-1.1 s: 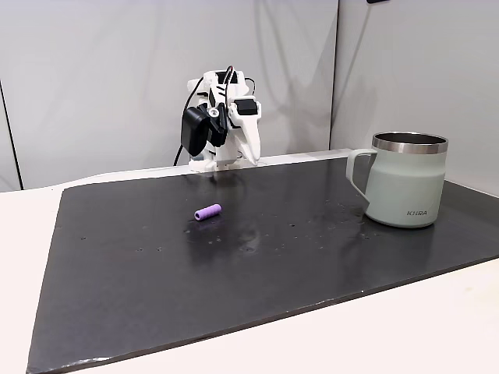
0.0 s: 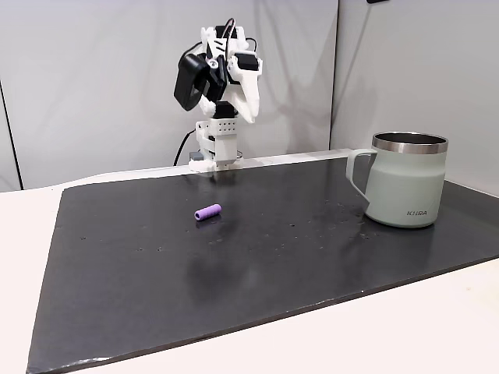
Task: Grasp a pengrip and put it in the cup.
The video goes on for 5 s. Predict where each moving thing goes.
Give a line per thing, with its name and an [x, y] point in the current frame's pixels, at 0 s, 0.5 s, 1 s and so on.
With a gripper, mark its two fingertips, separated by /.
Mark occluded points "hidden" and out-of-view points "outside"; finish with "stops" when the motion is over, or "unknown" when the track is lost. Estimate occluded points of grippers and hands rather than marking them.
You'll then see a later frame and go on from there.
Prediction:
purple pen grip: [207, 212] [207, 212] [207, 212] [207, 212] [207, 212] [223, 180] [242, 140] [261, 101] [357, 65] [412, 104] hidden
white robot gripper: [251, 122]/[254, 118] [211, 108]/[212, 106] [193, 153]/[197, 152] [195, 182]/[208, 189] [203, 206]/[216, 215] [219, 179]/[232, 186] [237, 140]/[251, 144] [255, 101]/[269, 102] [354, 76]/[366, 64] [409, 111]/[423, 102] [408, 120]/[437, 101]

